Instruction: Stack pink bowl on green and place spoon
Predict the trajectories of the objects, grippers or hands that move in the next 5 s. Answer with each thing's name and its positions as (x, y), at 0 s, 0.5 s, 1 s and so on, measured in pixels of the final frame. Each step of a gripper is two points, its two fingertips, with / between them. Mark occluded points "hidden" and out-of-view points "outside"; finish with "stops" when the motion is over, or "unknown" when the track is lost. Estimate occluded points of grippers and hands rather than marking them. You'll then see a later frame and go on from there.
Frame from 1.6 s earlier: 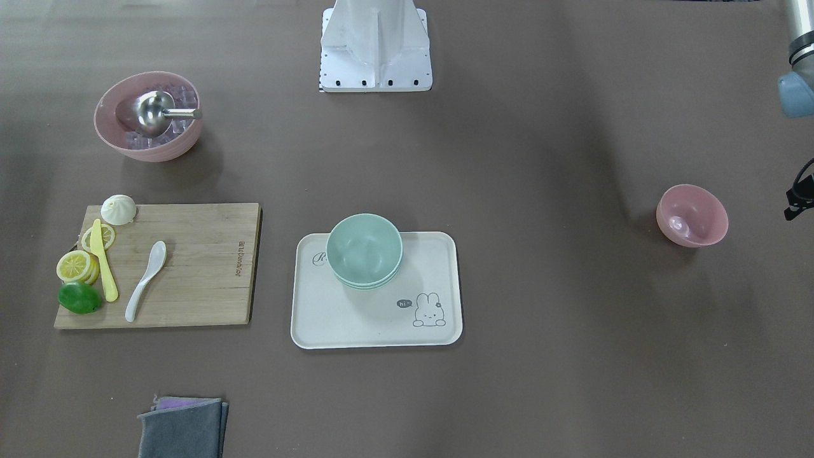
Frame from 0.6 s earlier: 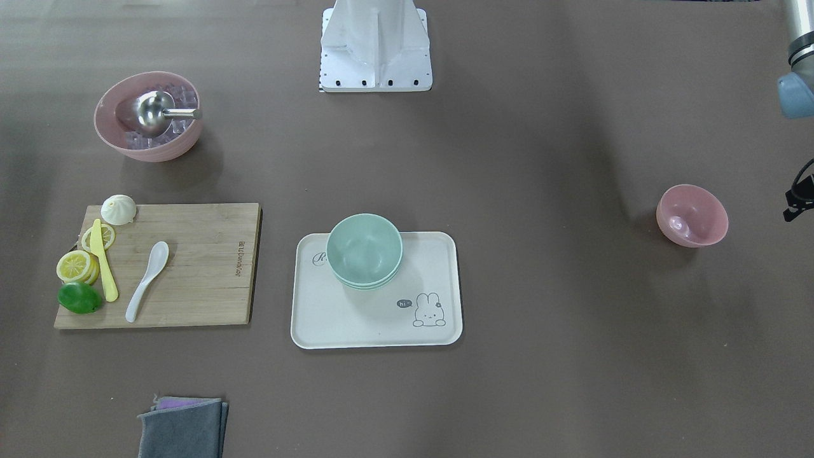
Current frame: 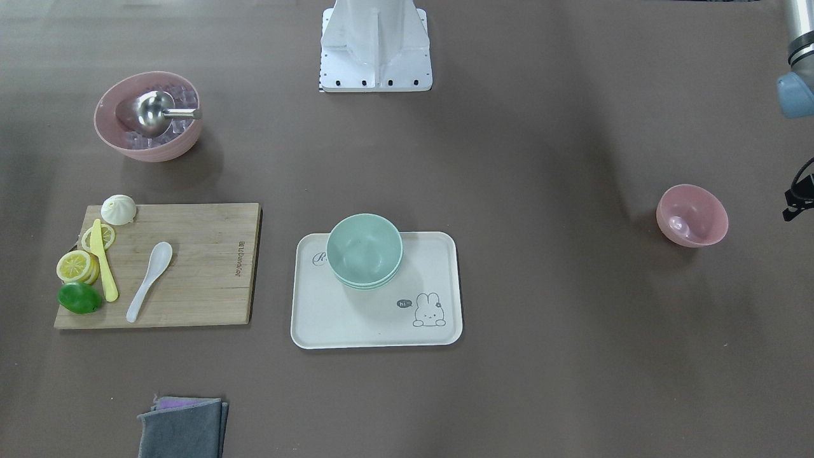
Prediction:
small pink bowl: (692, 216) (692, 216) (692, 216) (692, 216) (692, 216) (692, 216) (682, 217) (646, 221) (610, 225) (479, 233) (378, 237)
robot's left gripper: outside/(788, 218) outside/(787, 213) outside/(783, 210) outside/(783, 210) outside/(783, 214) outside/(777, 215) (744, 225)/(704, 214) (688, 222)/(681, 219) (633, 237)/(630, 236) (486, 240)/(483, 240) (412, 241)/(409, 241)
robot's right gripper: outside outside outside outside outside outside outside outside (27, 254)/outside (150, 256)/(108, 263) (171, 275)/(139, 277)

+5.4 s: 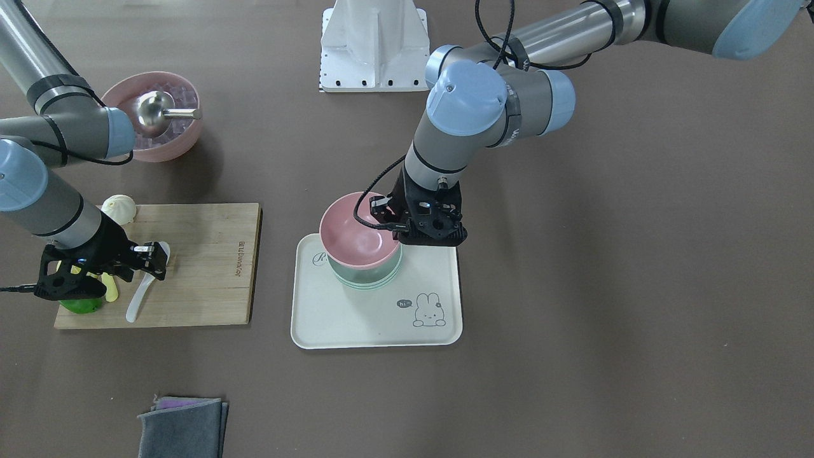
white spoon: (149, 277) (146, 278) (144, 279) (167, 281) (201, 280) (264, 270) (327, 260) (349, 260) (355, 265) stops
robot's left gripper: (400, 235)/(397, 235) (398, 231)/(395, 231) (412, 233)/(395, 232) (443, 227)/(395, 223) (497, 213)/(449, 206) (579, 218)/(531, 207) (587, 221)/(539, 209) (619, 226)/(570, 212) (775, 226)/(720, 208) outside/(766, 195) outside/(786, 193)
robot's right gripper: (166, 279)/(136, 281) (155, 287)/(131, 288) (158, 288)/(137, 288) (160, 288)/(157, 288) (222, 289)/(219, 289) (349, 258)/(346, 257) (335, 262)/(315, 257) (151, 276)/(106, 270) outside outside outside

